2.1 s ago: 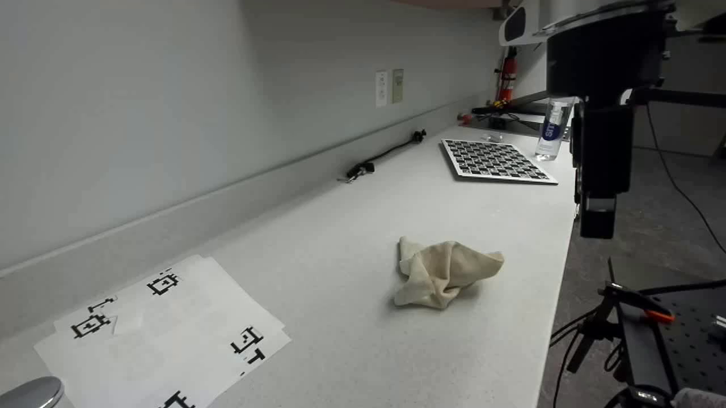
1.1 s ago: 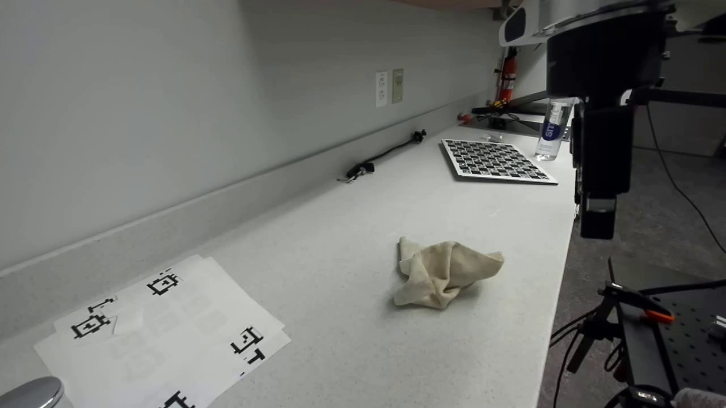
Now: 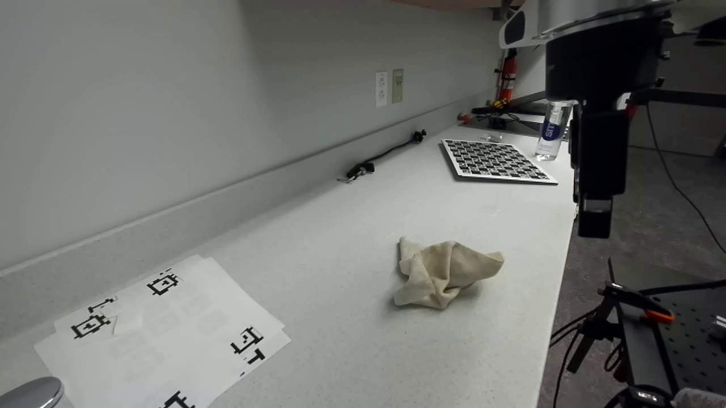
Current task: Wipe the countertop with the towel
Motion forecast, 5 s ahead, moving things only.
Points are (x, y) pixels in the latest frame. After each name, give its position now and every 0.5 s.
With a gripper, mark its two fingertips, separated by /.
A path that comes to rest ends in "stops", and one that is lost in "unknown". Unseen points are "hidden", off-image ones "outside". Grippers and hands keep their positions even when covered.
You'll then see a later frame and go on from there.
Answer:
beige towel: (445, 273) (445, 273) (445, 273) (445, 273) (445, 273) (445, 273) (443, 273) (438, 273) (434, 266) (417, 241) (398, 211)
gripper: (584, 201)/(591, 232) (539, 194)/(535, 225) (481, 207)/(470, 237) (462, 205)/(448, 233) (456, 215)/(439, 242) (448, 232)/(429, 258) (444, 252)/(423, 279) (430, 267)/(417, 282) (420, 266)/(417, 269) (403, 235)/(401, 237) (389, 204)/(386, 206)

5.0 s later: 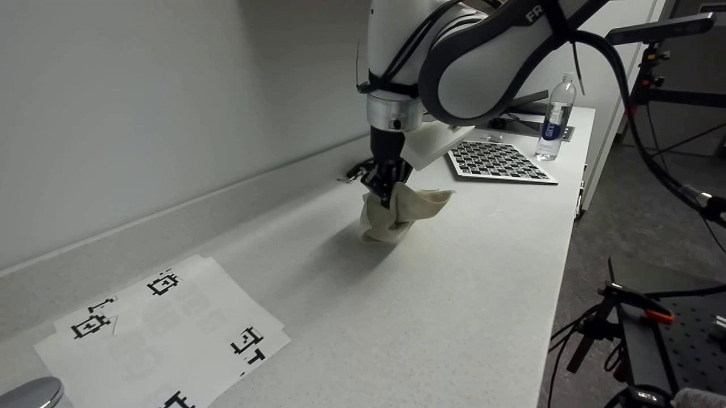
beige towel: (398, 211) (377, 208) (373, 216) (380, 221) (392, 226) (406, 232) (415, 235) (422, 237) (382, 217) (356, 206) (359, 207)
gripper: (389, 204)/(386, 206) (370, 196)/(367, 198) (366, 210)/(363, 212) (373, 221)/(370, 223) (377, 227)/(374, 228) (392, 233)/(390, 235) (415, 242)/(412, 243) (413, 239)/(410, 240) (377, 211)/(374, 212) (348, 197)/(345, 198) (358, 201)/(355, 202)

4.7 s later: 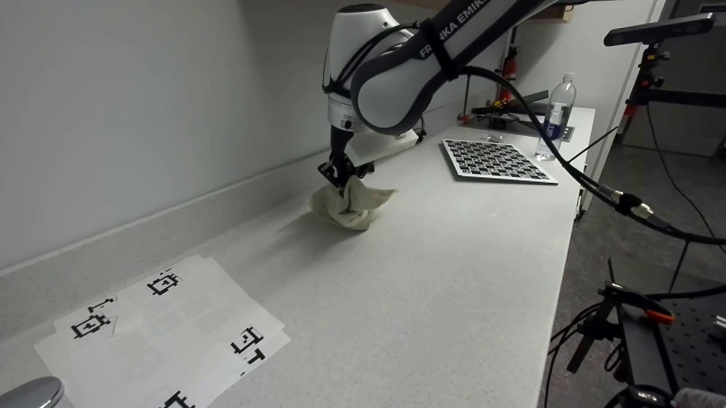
beige towel: (351, 203) (366, 211) (370, 217) (377, 223) (390, 228) (409, 234) (415, 235) (398, 224) (385, 200) (380, 189) (376, 188)
gripper: (348, 195)/(345, 196) (364, 207)/(361, 208) (363, 218)/(361, 219) (367, 226)/(364, 227) (383, 232)/(380, 233) (403, 239)/(400, 240) (407, 239)/(404, 240) (394, 223)/(391, 224) (379, 192)/(376, 193) (380, 176)/(377, 176) (374, 180)/(371, 181)

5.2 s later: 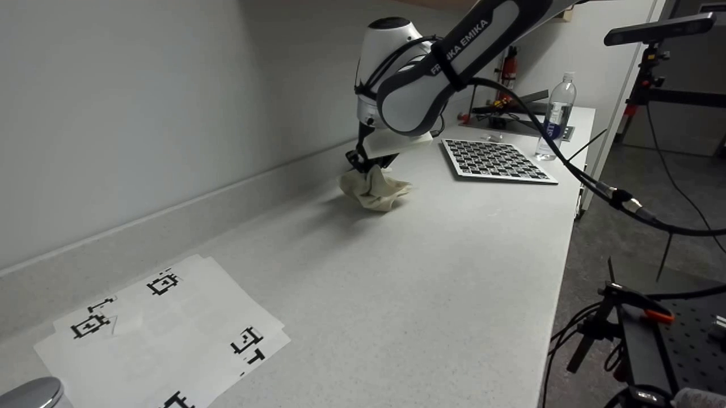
gripper: (372, 181)/(369, 181) (373, 182)/(366, 183) (376, 182)/(363, 184) (376, 181)/(363, 184) (380, 180)/(361, 185) (371, 185)/(370, 185) (377, 185)/(366, 187) (389, 184)/(361, 192) (390, 187)/(358, 195) (390, 187)/(358, 195) (396, 195)/(364, 204)

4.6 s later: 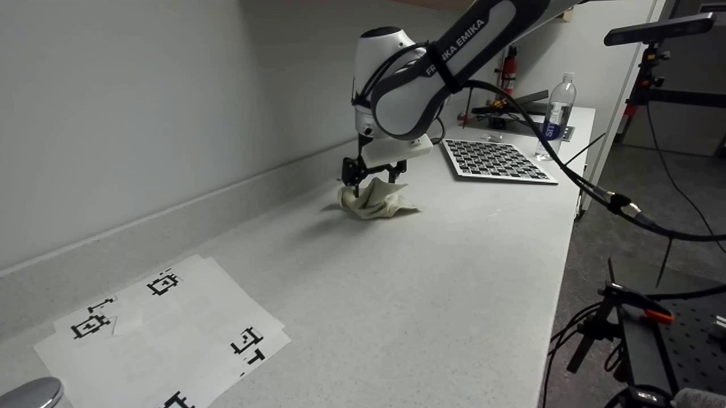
beige towel: (374, 199) (375, 197) (376, 194) (377, 191) (384, 190) (391, 189) (394, 192) (390, 200) (395, 196) (400, 187) (395, 189)
gripper: (390, 187)/(358, 195) (398, 199)/(366, 208) (387, 206)/(370, 211) (386, 199)/(382, 201) (402, 189)/(398, 190) (406, 189)/(402, 190) (396, 203)/(391, 204) (393, 216)/(389, 217) (403, 207)/(399, 208) (407, 194)/(403, 195) (402, 195)/(398, 196)

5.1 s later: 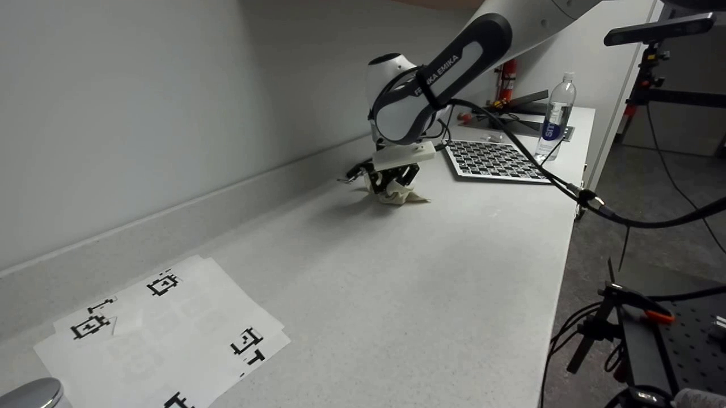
beige towel: (394, 190) (415, 190) (436, 190) (457, 190) (467, 194) (477, 198) (469, 202) (445, 204) (442, 199) (457, 191) (480, 190)
gripper: (399, 198)/(395, 199) (408, 206)/(404, 207) (439, 202)/(434, 203) (463, 199)/(459, 200) (482, 202)/(477, 203) (496, 209)/(491, 210) (476, 213)/(471, 214) (448, 212)/(443, 213) (445, 211)/(440, 212) (465, 200)/(460, 201) (490, 197)/(485, 197)

